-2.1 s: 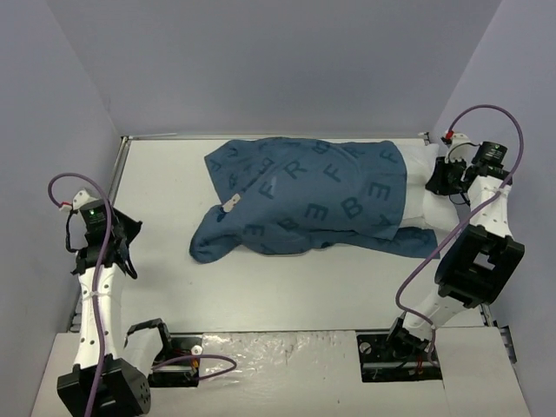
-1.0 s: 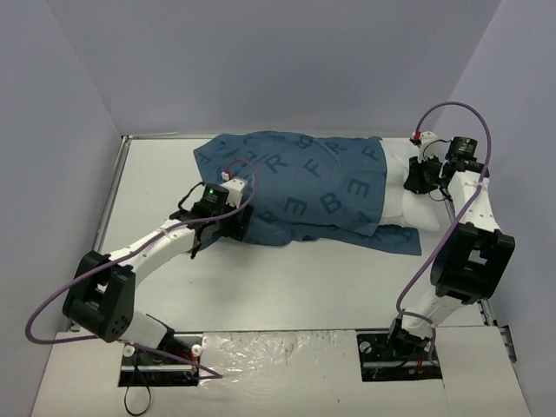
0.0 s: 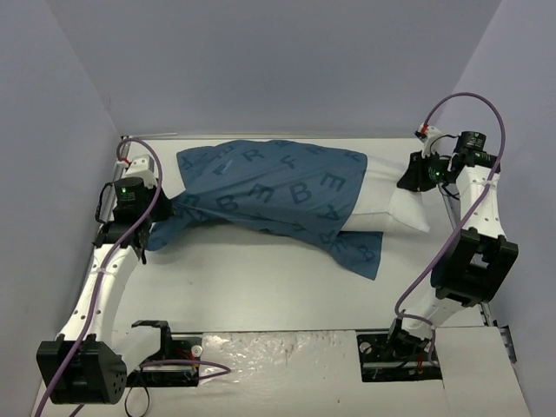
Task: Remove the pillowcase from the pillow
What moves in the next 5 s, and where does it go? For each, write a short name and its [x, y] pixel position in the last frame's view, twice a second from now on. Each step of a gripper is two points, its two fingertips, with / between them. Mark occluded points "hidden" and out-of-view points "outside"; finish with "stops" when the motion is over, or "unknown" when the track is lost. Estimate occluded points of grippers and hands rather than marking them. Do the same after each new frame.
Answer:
blue patterned pillowcase: [271, 193] [263, 196] [267, 195] [274, 186] [296, 191] [301, 189] [303, 188] [295, 187] [284, 190] [292, 226] [301, 213]
white pillow: [318, 187] [307, 192] [314, 193] [317, 181] [335, 178] [335, 172] [335, 174] [336, 174] [343, 179] [361, 212] [365, 214]
left gripper: [171, 207]/[172, 212] [177, 198]/[178, 203] [176, 185]/[176, 191] [178, 185]/[178, 190] [162, 166]/[172, 176] [171, 146]/[205, 168] [217, 218]/[229, 245] [232, 197]/[236, 200] [195, 187]/[197, 191] [141, 194]/[144, 197] [176, 210]/[186, 219]
right gripper: [397, 183]/[400, 188] [369, 190]/[387, 211] [333, 230]/[337, 235] [351, 197]/[354, 201] [400, 163]/[402, 168] [399, 151]/[402, 155] [396, 152]/[398, 156] [392, 153]/[394, 157] [394, 152]/[397, 157] [414, 170]/[417, 175] [411, 181]/[421, 191]

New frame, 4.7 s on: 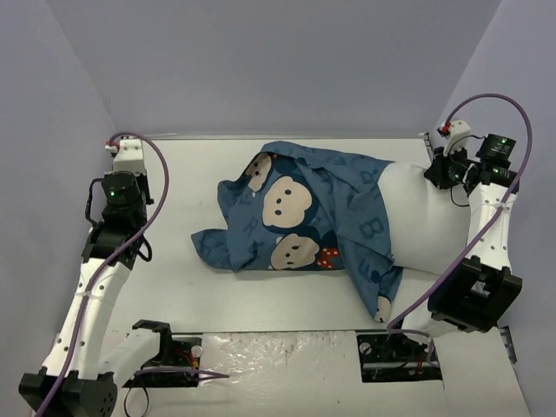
blue patterned pillowcase: [306, 217] [297, 209] [289, 203] [288, 200] [287, 198] [283, 196] [261, 188] [243, 190] [246, 199] [251, 197] [260, 190]
white pillow: [369, 215] [363, 214] [358, 213] [357, 211] [356, 205] [356, 196] [350, 188] [345, 189] [337, 197] [335, 200] [340, 198]
left gripper: [149, 198]/[152, 202] [198, 219]/[213, 232] [232, 237]/[254, 256] [250, 237]/[258, 245] [239, 209]/[242, 213] [228, 198]/[230, 202] [189, 186]/[189, 191] [161, 186]/[161, 191] [178, 188]/[178, 194] [196, 183]/[196, 189] [201, 181]/[201, 186]
right gripper: [424, 174]/[427, 178] [401, 186]/[416, 202] [383, 208]/[407, 230] [382, 228]/[408, 249] [379, 230]/[408, 251] [373, 222]/[402, 241] [397, 190]/[408, 199] [408, 178]/[410, 182] [391, 186]/[406, 207] [341, 209]/[367, 229] [323, 212]/[338, 223]

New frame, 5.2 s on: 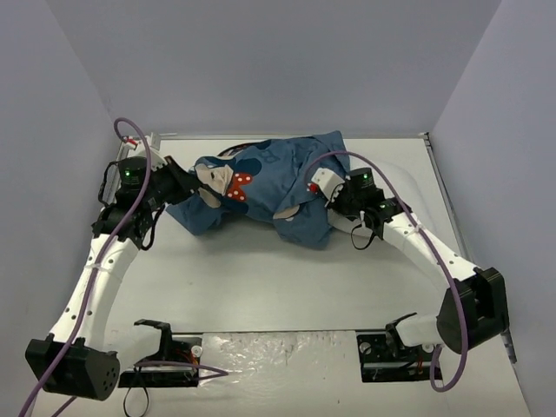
blue patterned pillowcase: [266, 187] [264, 207] [267, 212] [269, 208] [272, 204] [275, 199] [271, 176] [280, 178] [275, 177] [270, 178] [246, 188]
white pillow: [344, 196] [380, 207] [385, 209] [382, 203] [379, 197] [377, 193] [371, 191] [374, 191] [369, 189] [368, 191] [354, 207]
left gripper: [199, 182]/[199, 187] [181, 200]/[181, 205] [181, 207]/[180, 213] [202, 179]/[213, 212] [224, 195]/[233, 214] [237, 208]/[241, 212] [142, 188]/[144, 192] [194, 158]/[204, 191] [222, 156]/[258, 199] [241, 177]/[245, 181] [206, 158]/[208, 164]
right gripper: [328, 205]/[332, 209] [367, 189]/[370, 193] [375, 191]/[378, 195] [370, 183]/[373, 188] [367, 177]/[370, 181] [366, 174]/[368, 178] [373, 177]/[375, 182] [374, 181]/[377, 185] [371, 177]/[374, 182] [369, 180]/[371, 184] [358, 175]/[361, 179]

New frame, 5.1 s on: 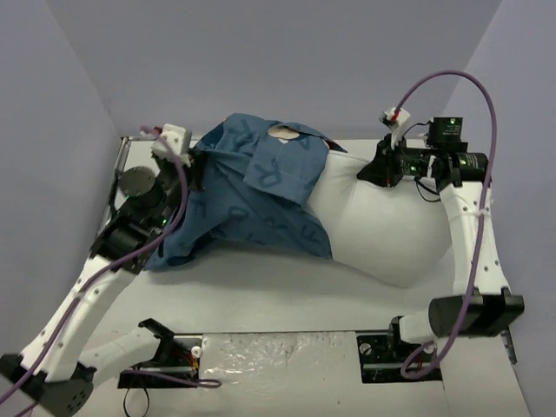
blue patterned pillowcase: [243, 189] [272, 178] [280, 175] [283, 176] [285, 180] [289, 187] [289, 188] [266, 202] [262, 205] [245, 213] [207, 228]
white pillow: [353, 208] [351, 212] [359, 212] [364, 208] [369, 202] [367, 208] [370, 205] [359, 195] [355, 196] [363, 196] [381, 192]
left gripper: [202, 155]/[203, 162] [220, 149]/[245, 156] [219, 206]/[245, 210] [233, 221]/[258, 230] [259, 223]/[279, 240] [277, 198]/[280, 201] [265, 192]/[268, 196] [243, 201]/[246, 206] [241, 202]/[243, 206] [210, 202]/[212, 207] [146, 206]/[148, 212]
right gripper: [357, 175]/[360, 179] [366, 160]/[385, 176] [323, 221]/[349, 242] [327, 228]/[349, 243] [361, 208]/[365, 212] [365, 212]/[369, 216] [372, 201]/[377, 207] [365, 182]/[381, 199] [343, 201]/[369, 218] [354, 207]/[372, 217] [411, 183]/[413, 188]

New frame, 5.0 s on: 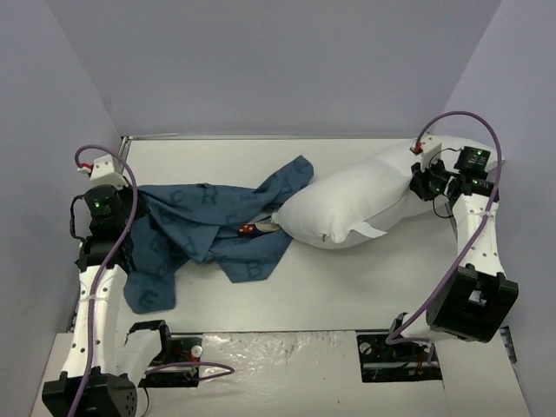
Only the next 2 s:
blue patterned pillowcase: [207, 228] [202, 228] [224, 193] [221, 200] [219, 205]
white pillow: [381, 193] [396, 165] [389, 176] [352, 204] [326, 224]
left gripper: [146, 207]/[148, 212] [162, 189]/[163, 194] [191, 149]/[191, 155] [181, 157]/[201, 167] [173, 163]/[207, 176]
right gripper: [411, 184]/[414, 189] [406, 136]/[408, 140] [383, 152]/[386, 157] [391, 142]/[389, 166] [397, 134]/[392, 173]

